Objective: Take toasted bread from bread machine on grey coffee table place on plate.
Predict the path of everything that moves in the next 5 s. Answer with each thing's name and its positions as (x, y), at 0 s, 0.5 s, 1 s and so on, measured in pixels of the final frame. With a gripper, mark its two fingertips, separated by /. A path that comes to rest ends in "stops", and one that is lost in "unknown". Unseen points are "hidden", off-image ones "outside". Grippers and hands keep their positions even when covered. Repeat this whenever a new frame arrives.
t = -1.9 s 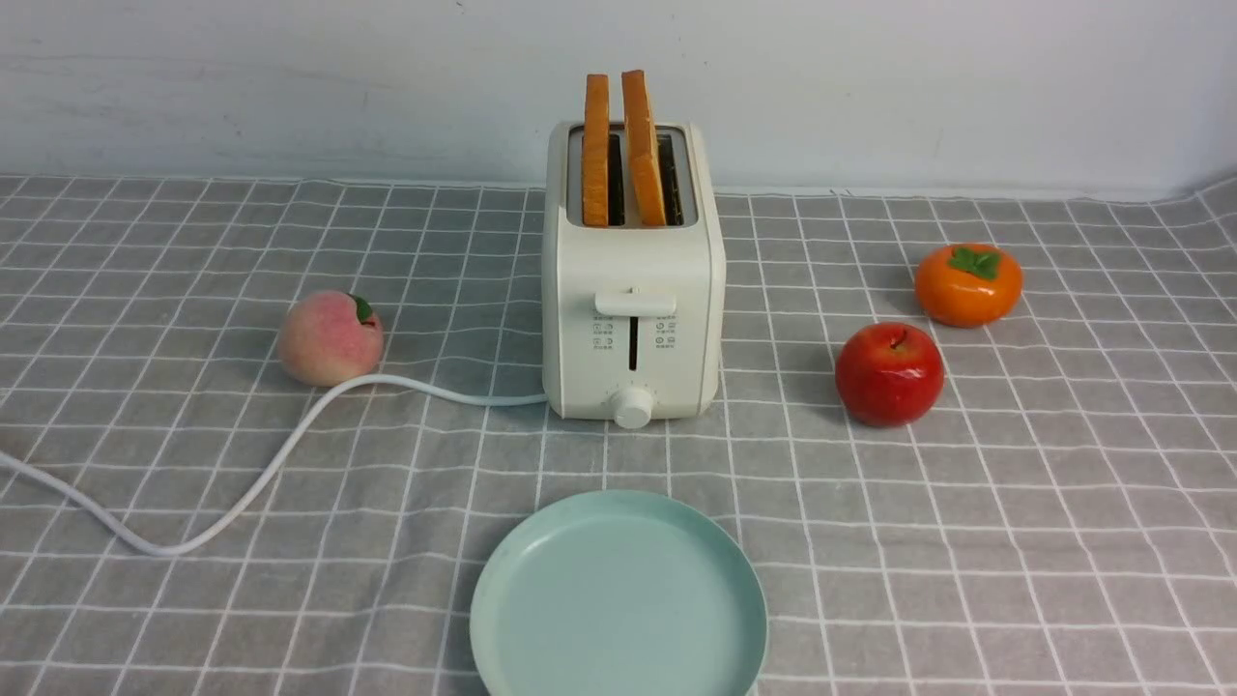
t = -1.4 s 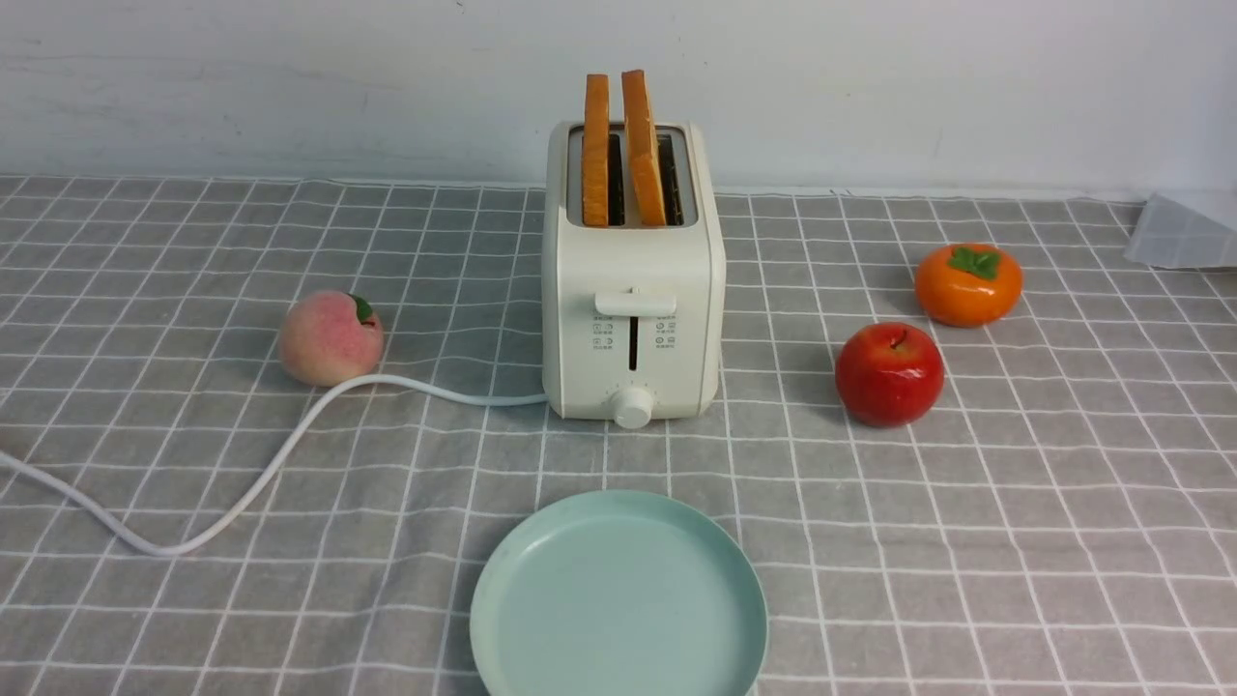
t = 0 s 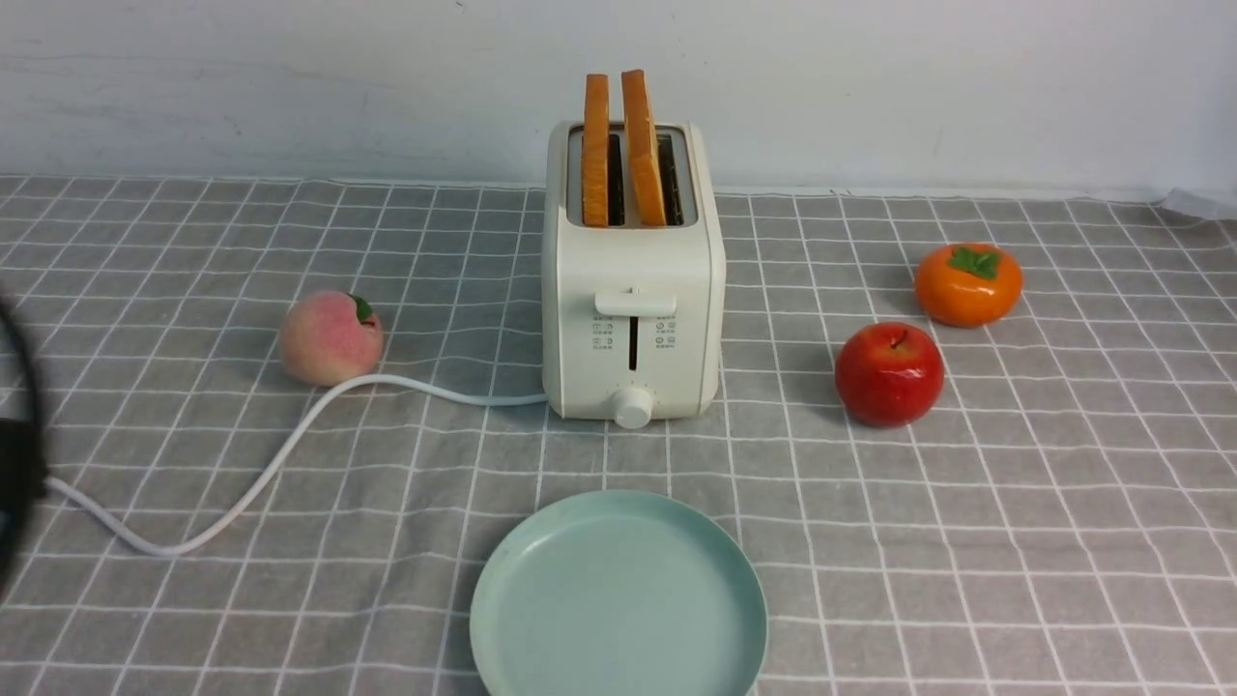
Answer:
toast slice: (597, 159) (597, 159) (597, 159) (601, 156) (590, 132) (575, 197) (602, 438) (643, 542) (656, 587) (639, 605) (646, 605)
light teal plate: (618, 605) (618, 605) (618, 605) (618, 605) (618, 605) (618, 605) (618, 605) (636, 605) (652, 603) stops
robot's left gripper: (8, 450)/(8, 450) (470, 290)/(470, 290) (565, 117)/(599, 114) (590, 164)/(651, 161) (598, 121)/(611, 121) outside (508, 324)/(525, 322) (606, 500)/(618, 495) (583, 586)/(616, 579) (415, 612)/(465, 619) (127, 518)/(127, 518)
robot's right gripper: outside outside outside outside outside outside outside outside outside (1209, 334)/(1225, 336) (796, 133)/(839, 140)

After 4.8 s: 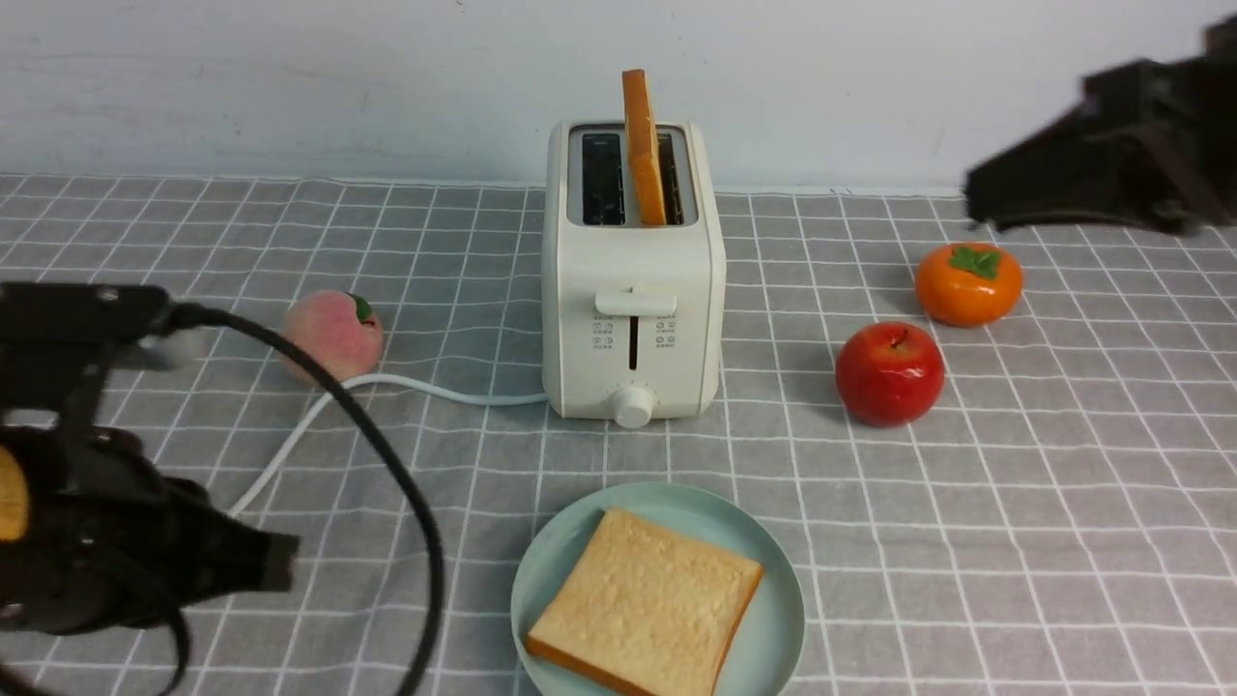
toast slice: (644, 155) (644, 155) (683, 84) (723, 14) (903, 157) (714, 517) (660, 593) (680, 607) stops
robot's left gripper: (235, 560)/(235, 560) outside outside outside outside outside outside outside outside outside outside
robot's right gripper: (968, 192)/(992, 198) (636, 87)/(711, 90) (622, 170)/(675, 167) outside (986, 37)/(1007, 37) (734, 474)/(746, 479) (695, 535)/(715, 547) (802, 456)/(869, 453) outside outside outside

